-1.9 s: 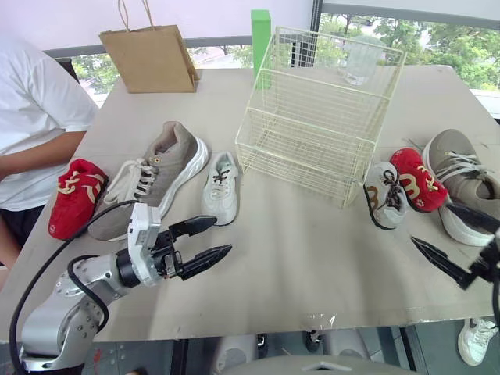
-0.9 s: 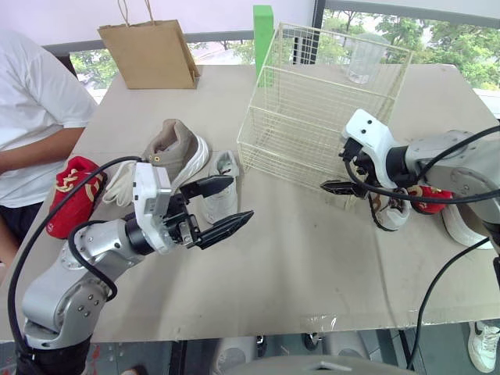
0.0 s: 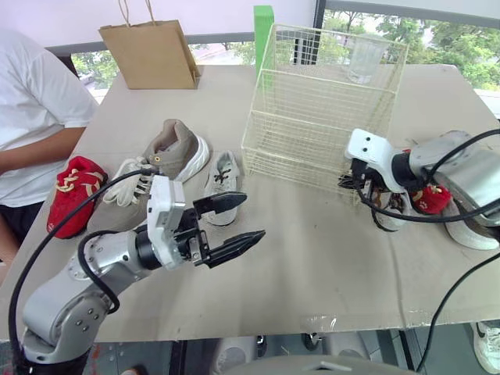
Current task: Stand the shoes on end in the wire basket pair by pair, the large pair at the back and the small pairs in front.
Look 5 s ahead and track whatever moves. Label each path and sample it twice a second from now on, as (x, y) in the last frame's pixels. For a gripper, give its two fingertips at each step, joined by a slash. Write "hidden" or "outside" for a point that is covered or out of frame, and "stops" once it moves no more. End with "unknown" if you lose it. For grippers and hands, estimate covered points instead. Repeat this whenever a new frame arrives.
cream wire basket: (323, 114) (320, 123) (325, 128) stops
large taupe sneaker: (467, 188) (467, 188) (467, 188) (467, 188) (467, 188) (467, 188) (467, 188) (466, 189) (462, 189) (472, 170) (472, 139)
left gripper: (247, 196)/(266, 232) (230, 212)/(250, 244) (222, 221)/(242, 255) (228, 215)/(246, 251) (239, 210)/(255, 246) (249, 204)/(263, 241) (282, 200)/(296, 240) (303, 197)/(314, 239) (306, 190)/(315, 234) (307, 181)/(314, 225) (300, 172)/(305, 212)
right gripper: (341, 178)/(337, 184) (353, 189)/(353, 196) (353, 195)/(352, 205) (355, 183)/(349, 207) (373, 150)/(354, 183) (392, 117)/(360, 159) (450, 170)/(433, 188) (481, 202)/(471, 210) (479, 208)/(470, 220) (486, 214)/(483, 223) outside

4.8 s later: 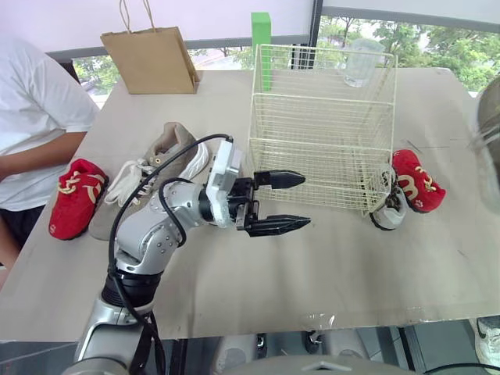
cream wire basket: (323, 129) (321, 127) (320, 125) stops
large taupe sneaker: (494, 143) (428, 141) (355, 146) (283, 150) (291, 91) (307, 50) (335, 34) (361, 18) (366, 30) (365, 52) (329, 70)
large taupe sneaker: (152, 182) (148, 182) (145, 183) stops
left gripper: (305, 179)/(311, 220) (290, 158)/(295, 196) (272, 136)/(278, 170) (254, 114)/(262, 144) (264, 50)/(273, 66) (268, 33)/(279, 42) (263, 85)/(278, 100) (259, 130)/(276, 154) (251, 142)/(269, 170) (242, 145)/(260, 177) (237, 137)/(255, 168)
right gripper: outside outside outside (369, 75)/(365, 98) (399, 51)/(380, 74) (414, 29)/(390, 50) (406, 13)/(390, 26) (403, 0)/(393, 3) (393, 3)/(387, 12) (388, 18)/(378, 50) (384, 13)/(368, 60)

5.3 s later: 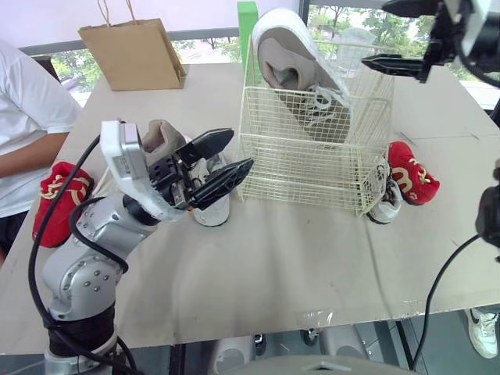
cream wire basket: (316, 126) (317, 126) (316, 126) (329, 116) (335, 116) (328, 123) (323, 124) stops
large taupe sneaker: (303, 80) (306, 80) (302, 80) (322, 71) (324, 71) (308, 74) (300, 75) (301, 71) (335, 62) (356, 68) (357, 75)
left gripper: (234, 131)/(253, 160) (227, 138)/(248, 164) (221, 140)/(242, 164) (223, 138)/(245, 163) (227, 137)/(249, 161) (235, 136)/(256, 161) (250, 141)/(270, 165) (253, 148)/(273, 171) (249, 156)/(270, 177) (246, 154)/(265, 177) (213, 151)/(232, 172)
right gripper: (381, 7)/(362, 61) (318, 28)/(287, 66) (297, 58)/(277, 80) (315, 45)/(304, 62) (313, 48)/(309, 59) (296, 60)/(293, 69) (290, 63)/(287, 71) (298, 56)/(295, 65) (343, 37)/(340, 48) (367, 49)/(363, 59) (357, 86)/(353, 105)

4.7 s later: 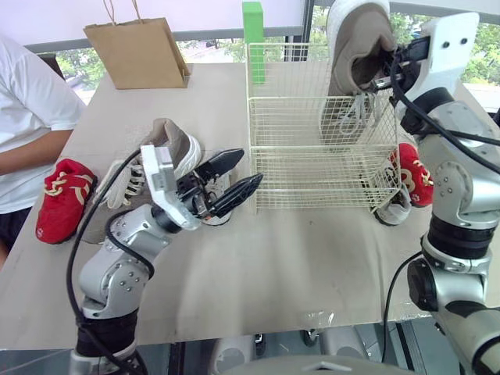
cream wire basket: (323, 127) (326, 128) (328, 128) (330, 129) (342, 131) (347, 130) (349, 131) (348, 131) (348, 131) (343, 132) (340, 131)
large taupe sneaker: (356, 75) (358, 76) (360, 77) (362, 77) (375, 79) (382, 78) (386, 79) (381, 80) (381, 80) (375, 80) (369, 80)
large taupe sneaker: (141, 183) (143, 183) (145, 183) (147, 183) (159, 185) (177, 160) (233, 41) (317, 18) (329, 50) (322, 70) (304, 77)
small white shoe: (389, 193) (391, 193) (392, 194) (394, 195) (403, 198) (407, 200) (407, 200) (407, 200) (407, 200) (405, 199) (402, 198)
small white shoe: (213, 188) (215, 188) (217, 188) (220, 188) (227, 189) (233, 190) (236, 188) (236, 188) (236, 188) (234, 189) (230, 189)
small red shoe: (412, 174) (414, 176) (416, 177) (417, 178) (427, 183) (432, 185) (432, 185) (432, 185) (432, 185) (430, 185) (427, 183)
left gripper: (244, 151)/(262, 175) (193, 152)/(212, 170) (142, 152)/(162, 165) (91, 153)/(112, 160) (141, 168)/(148, 179) (164, 144)/(166, 153) (198, 14)/(204, 21) (299, 7)/(312, 13) (308, 44)/(327, 59) (292, 68)/(322, 89) (260, 102)/(294, 118)
right gripper: (366, 63)/(362, 71) (351, 102)/(347, 128) (336, 142)/(332, 184) (321, 181)/(316, 241) (329, 189)/(319, 252) (344, 181)/(329, 242) (389, 149)/(363, 199) (479, 127)/(443, 173) outside outside outside

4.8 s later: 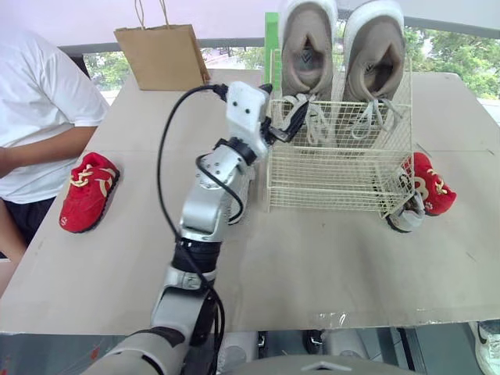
large taupe sneaker: (306, 77) (301, 77) (296, 78) (296, 78) (296, 78) (296, 78) (296, 78) (296, 78) (293, 77) (290, 76) (288, 75)
small white shoe: (402, 198) (402, 198) (402, 198) (402, 198) (402, 198) (401, 198) (401, 197) (398, 201) (366, 204) (335, 207) (312, 201)
small red shoe: (427, 184) (426, 182) (426, 181) (426, 181) (426, 181) (426, 181) (426, 181) (430, 182) (433, 184) (436, 185) (438, 186)
left gripper: (271, 85)/(309, 102) (243, 127)/(273, 143) (217, 174)/(240, 189) (198, 210)/(223, 225) (220, 223)/(240, 250) (250, 226)/(262, 265) (264, 222)/(272, 268) (267, 215)/(277, 258) (274, 213)/(285, 246) (282, 211)/(293, 233) (289, 203)/(301, 216)
right gripper: outside outside (341, 195)/(332, 251) (334, 210)/(321, 260) (372, 223)/(353, 262) (411, 219)/(381, 242) (425, 205)/(391, 213) (407, 203)/(401, 211) (383, 197)/(385, 210) (360, 191)/(369, 209) (340, 181)/(352, 200)

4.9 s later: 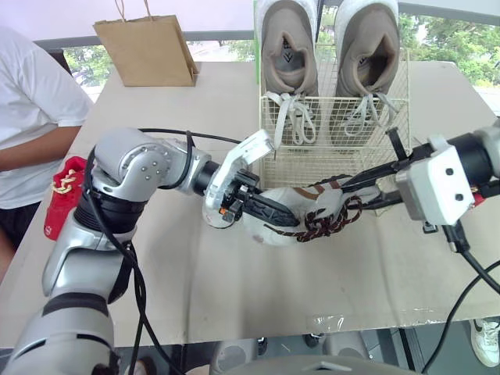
small white shoe: (309, 209) (320, 168) (331, 127) (369, 115) (418, 87) (376, 128) (371, 131) (372, 131) stops
small white shoe: (225, 190) (225, 190) (225, 190) (225, 190) (225, 190) (225, 190) (225, 190) (227, 190) (220, 157) (225, 77) (281, 72)
left gripper: (287, 209)/(299, 223) (294, 177)/(308, 189) (301, 145)/(316, 155) (279, 163)/(292, 189) (263, 189)/(277, 223) (260, 181)/(277, 214) (233, 176)/(250, 199) (205, 179)/(218, 186) (211, 154)/(218, 162) (206, 74)/(214, 80) (253, 69)/(263, 78)
right gripper: (341, 187)/(355, 208) (339, 156)/(338, 168) (337, 125)/(320, 129) (375, 110)/(363, 115) (424, 82)/(411, 88) (390, 119)/(370, 128) (394, 137)/(362, 174) (369, 172)/(353, 231) (355, 188)/(340, 247) (374, 172)/(356, 227) (397, 153)/(369, 203)

